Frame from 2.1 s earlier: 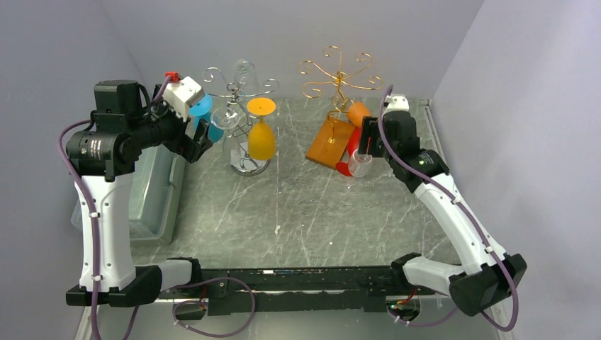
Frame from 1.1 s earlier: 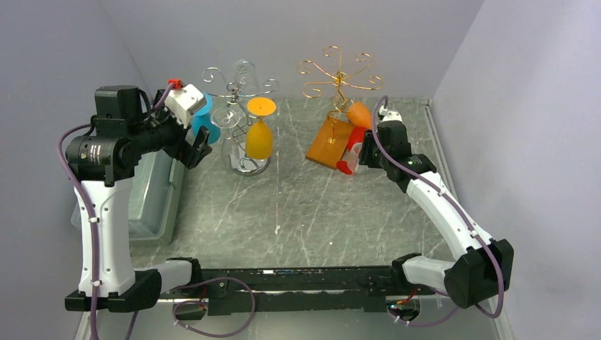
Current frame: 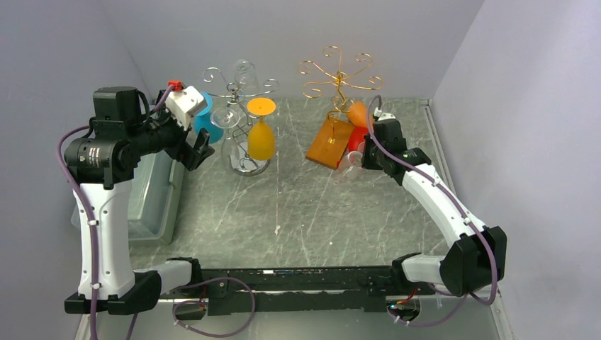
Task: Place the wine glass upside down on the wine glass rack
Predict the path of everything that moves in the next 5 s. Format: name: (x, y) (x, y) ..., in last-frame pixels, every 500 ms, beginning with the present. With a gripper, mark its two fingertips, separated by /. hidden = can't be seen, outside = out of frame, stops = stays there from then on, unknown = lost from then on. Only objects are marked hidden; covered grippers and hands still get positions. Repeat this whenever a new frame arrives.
clear wine glass: (348, 167) (343, 154) (326, 130) (319, 114) (317, 114) (307, 128) (289, 151) (295, 151) (302, 149) (322, 140) (356, 130)
robot's left gripper: (191, 125)/(214, 150) (207, 117)/(227, 144) (244, 119)/(255, 144) (273, 120)/(282, 137) (278, 113)/(278, 114) (271, 100)/(272, 101) (272, 107)/(272, 108) (285, 121)/(285, 121) (293, 112)/(293, 112) (294, 95)/(294, 132) (284, 87)/(292, 126)
robot's right gripper: (364, 160)/(365, 160) (366, 145)/(366, 145) (351, 118)/(351, 117) (350, 102)/(350, 101) (344, 111)/(345, 111) (334, 135)/(344, 129) (344, 138)/(364, 127) (323, 151)/(338, 136) (292, 173)/(305, 154) (305, 165)/(320, 152) (344, 146)/(363, 140)

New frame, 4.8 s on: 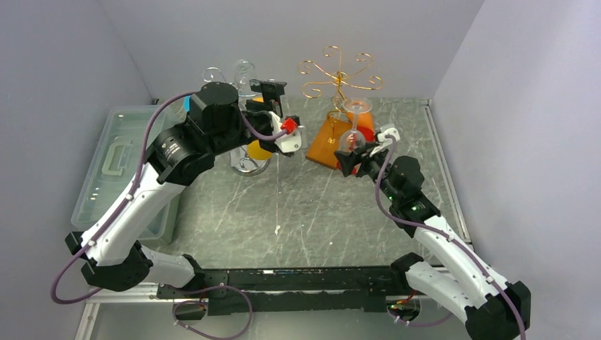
clear wine glass: (353, 131) (360, 126) (357, 117) (349, 114) (342, 116) (344, 123) (349, 127) (346, 126) (340, 123) (340, 124) (340, 128)
robot's left gripper: (287, 85)/(293, 125) (280, 93)/(288, 131) (272, 91)/(280, 130) (270, 91)/(279, 129) (270, 93)/(278, 131) (269, 94)/(277, 132) (268, 94)/(277, 132) (272, 95)/(280, 133) (280, 95)/(288, 131) (291, 82)/(303, 115) (301, 84)/(312, 113)
robot's right gripper: (336, 151)/(355, 143) (348, 144)/(367, 138) (345, 128)/(363, 123) (338, 131)/(354, 124) (332, 136)/(347, 126) (333, 144)/(349, 133) (338, 146)/(354, 138) (336, 144)/(359, 134) (354, 121)/(381, 111) (373, 62)/(400, 63) (383, 67)/(401, 72)

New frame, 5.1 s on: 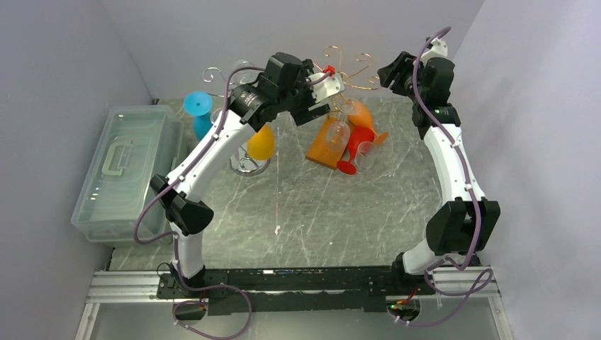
clear wine glass: (339, 131) (339, 129) (341, 125) (336, 126) (331, 127) (323, 125) (327, 128) (322, 128) stops
red wine glass: (357, 147) (357, 147) (357, 147) (364, 149) (372, 150) (379, 154) stops
orange wine glass: (364, 120) (364, 120) (364, 120) (369, 122) (373, 124) stops
robot's left gripper: (304, 84)/(314, 111) (308, 83)/(315, 103) (305, 84)/(311, 100) (310, 82)/(315, 95) (308, 77)/(313, 90) (311, 70)/(318, 87) (312, 62)/(322, 88) (302, 57)/(313, 87) (291, 46)/(306, 78) (272, 44)/(292, 80) (273, 66)/(290, 101)
robot's right gripper: (381, 71)/(395, 75) (379, 74)/(386, 77) (379, 77)/(379, 77) (386, 83)/(386, 83) (382, 90)/(383, 90) (373, 102)/(375, 103) (371, 103)/(380, 109) (382, 100)/(396, 109) (403, 107)/(418, 119) (393, 135)/(408, 149) (390, 137)/(405, 149)

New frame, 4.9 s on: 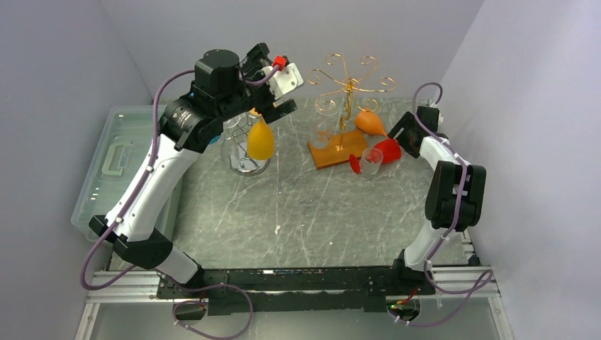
red wine glass: (379, 154) (376, 160) (369, 169) (363, 170) (357, 169) (357, 167) (358, 171) (378, 155) (388, 141) (387, 132) (384, 126)
small clear glass: (370, 162) (367, 166) (361, 174) (358, 178) (357, 179) (357, 179) (355, 184) stops
robot's left gripper: (274, 64)/(291, 99) (274, 73)/(290, 108) (276, 79)/(291, 114) (282, 85)/(295, 121) (286, 85)/(299, 121) (287, 85)/(300, 121) (287, 85)/(300, 122) (290, 87)/(303, 123) (296, 104)/(313, 136) (320, 131)/(335, 155) (334, 121)/(347, 143)
robot's right gripper: (391, 136)/(406, 149) (389, 146)/(396, 153) (382, 160)/(391, 169) (376, 164)/(380, 168) (368, 166)/(377, 177) (367, 158)/(373, 167) (369, 161)/(370, 162) (389, 144)/(389, 144) (397, 130)/(397, 130) (399, 125)/(399, 125) (398, 119)/(398, 119)

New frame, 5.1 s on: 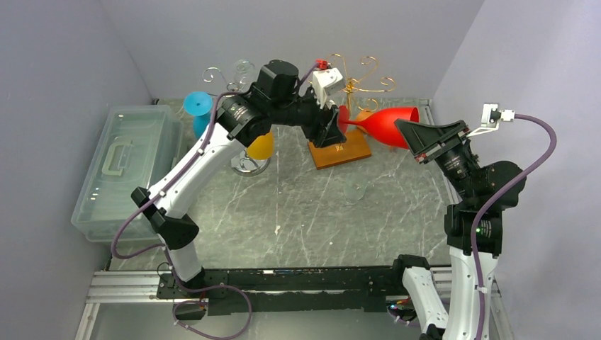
red wine glass: (383, 125) (368, 121) (338, 137) (338, 155) (338, 150) (355, 136) (377, 129) (375, 125) (367, 121) (363, 124) (365, 129)
robot's left gripper: (337, 124)/(346, 140) (336, 100)/(336, 100) (321, 94)/(321, 94) (334, 116)/(334, 116) (337, 111)/(336, 120) (326, 92)/(325, 130) (305, 91)/(310, 132) (302, 95)/(308, 135) stops
robot's right gripper: (398, 118)/(398, 118) (380, 130)/(390, 130) (370, 151)/(385, 134) (331, 163)/(341, 144) (331, 170)/(341, 152) (348, 151)/(367, 142) (366, 141)/(387, 138) (364, 136)/(383, 134) (357, 132)/(376, 128) (351, 135)/(370, 129) (353, 144)/(371, 137)

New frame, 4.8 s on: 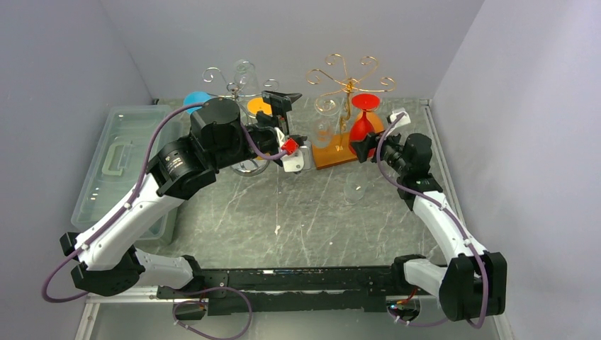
robot's left gripper: (302, 96)/(307, 137) (302, 96)/(307, 137) (302, 96)/(307, 137) (309, 87)/(320, 123) (321, 85)/(332, 109) (335, 88)/(344, 108) (335, 80)/(345, 95) (344, 82)/(353, 95) (346, 78)/(354, 88) stops
robot's right gripper: (353, 141)/(371, 135) (357, 143)/(376, 138) (357, 143)/(382, 140) (391, 105)/(418, 107) (394, 81)/(416, 90) (398, 73)/(412, 82) (393, 70)/(400, 76) (390, 78)/(391, 79) (393, 84)/(394, 85) (389, 84)/(390, 85) (393, 95)/(394, 96)

